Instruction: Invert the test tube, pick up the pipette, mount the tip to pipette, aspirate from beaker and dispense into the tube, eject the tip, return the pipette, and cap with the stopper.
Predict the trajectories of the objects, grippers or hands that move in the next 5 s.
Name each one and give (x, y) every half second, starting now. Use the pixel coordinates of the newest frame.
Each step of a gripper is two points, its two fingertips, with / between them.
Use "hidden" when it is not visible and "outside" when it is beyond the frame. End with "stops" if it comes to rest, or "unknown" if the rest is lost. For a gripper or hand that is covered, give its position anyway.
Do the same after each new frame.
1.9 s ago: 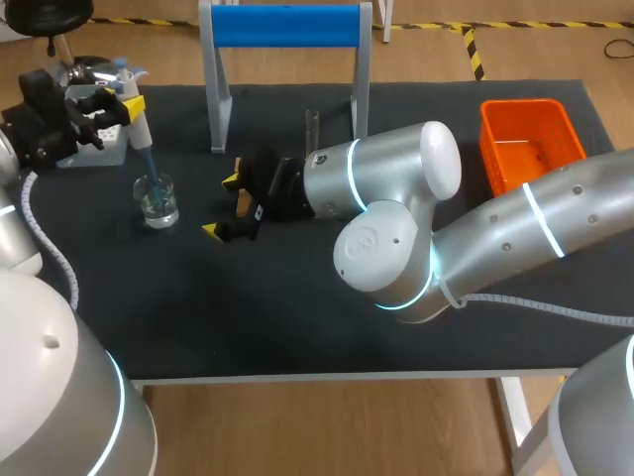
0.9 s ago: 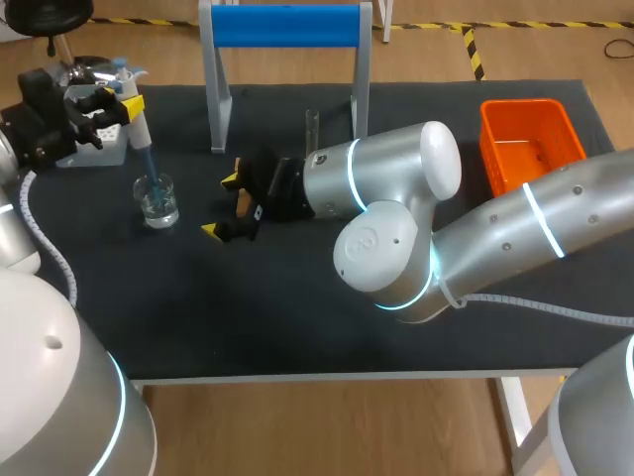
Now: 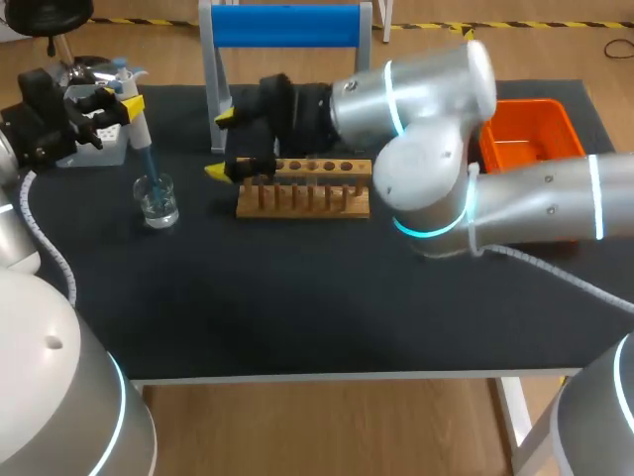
robot's right gripper: (205, 172)/(213, 129) (230, 126)/(225, 87) (208, 78)/(205, 69) (183, 59)/(183, 59) (160, 53)/(160, 53) (137, 53)/(137, 53) (124, 49)/(124, 49) (111, 48)/(111, 48) (103, 50)/(103, 50) (100, 53)/(100, 53) (101, 57)/(101, 57)

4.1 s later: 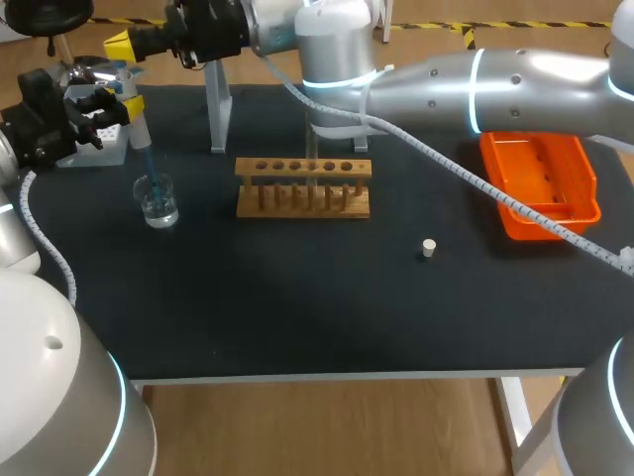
robot's right gripper: (101, 51)/(101, 51) (100, 53)/(100, 53) (101, 58)/(101, 58) (105, 68)/(105, 68) (106, 71)/(106, 71) (121, 43)/(116, 25) (201, 53)/(190, 17) (289, 82)/(279, 45) (351, 112)/(339, 75) (356, 134)/(346, 99) (331, 149)/(325, 115)

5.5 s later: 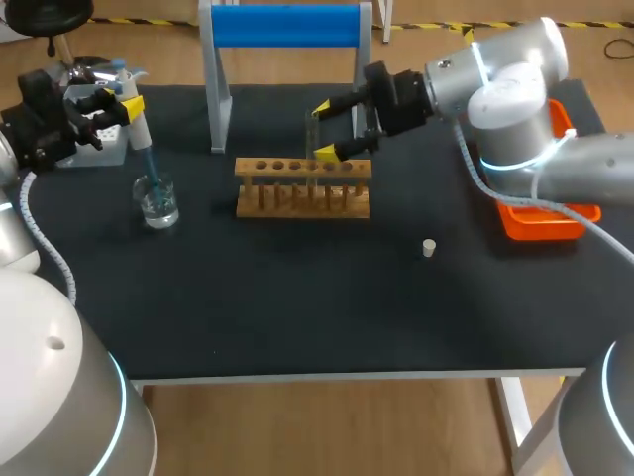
white pipette with blue tip: (137, 125) (137, 125) (137, 125) (137, 125) (137, 125) (137, 125) (137, 125) (138, 124) (142, 111) (147, 96) (153, 80)
robot's left gripper: (132, 92)/(140, 98) (132, 92)/(140, 98) (132, 92)/(140, 98) (132, 92)/(140, 98) (132, 92)/(140, 98) (132, 92)/(140, 98) (132, 92)/(140, 98) (132, 92)/(140, 98) (134, 81)/(142, 89) (136, 67)/(145, 76) (151, 42)/(160, 52)
robot's right gripper: (314, 155)/(311, 121) (303, 154)/(300, 119) (298, 155)/(295, 120) (297, 159)/(296, 124) stops

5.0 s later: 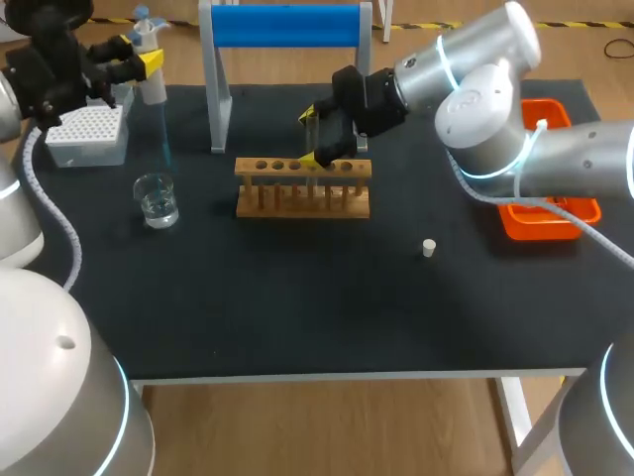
white pipette with blue tip: (153, 80) (185, 50) (217, 24) (248, 16) (278, 8) (295, 5) (303, 5) (308, 7) (308, 11) (306, 13) (303, 14)
robot's left gripper: (151, 42)/(160, 52) (183, 13)/(190, 22) outside outside outside outside outside outside outside outside outside

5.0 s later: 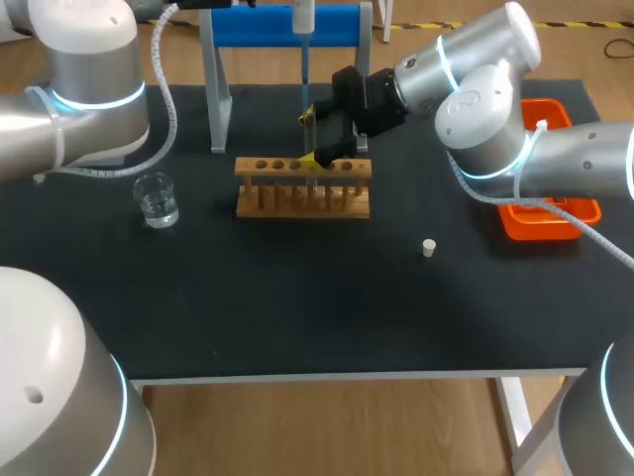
white pipette with blue tip: (303, 14) (307, 15) (310, 20) (305, 23) (305, 25) (306, 27) (306, 29) (307, 32) (305, 34) (306, 36) (307, 40)
robot's left gripper: outside outside outside outside outside outside outside outside outside outside outside/(318, 1)

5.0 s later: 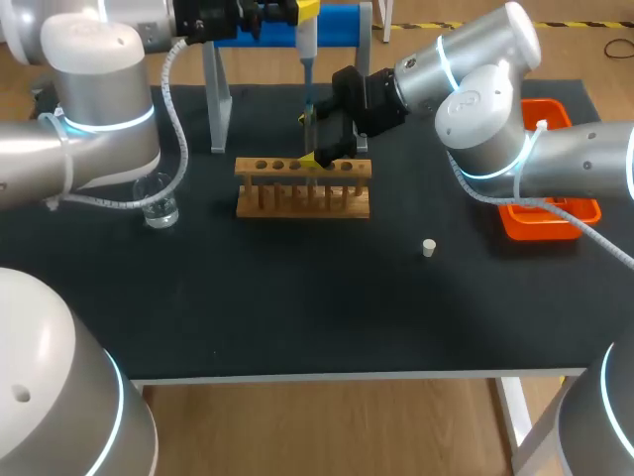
white pipette with blue tip: (307, 40) (310, 44) (310, 44) (310, 46) (310, 48) stops
robot's left gripper: outside/(318, 1) outside/(323, 7) outside/(323, 7) outside/(322, 8) (318, 3)/(322, 12) (317, 5)/(322, 14) stops
robot's right gripper: (298, 163)/(298, 127) (298, 163)/(298, 127) (298, 163)/(298, 127) (298, 163)/(298, 127) (298, 163)/(298, 127) (298, 163)/(298, 127) (298, 163)/(298, 127) (298, 163)/(298, 127) (298, 163)/(298, 127) (311, 159)/(311, 123) (332, 156)/(334, 120)

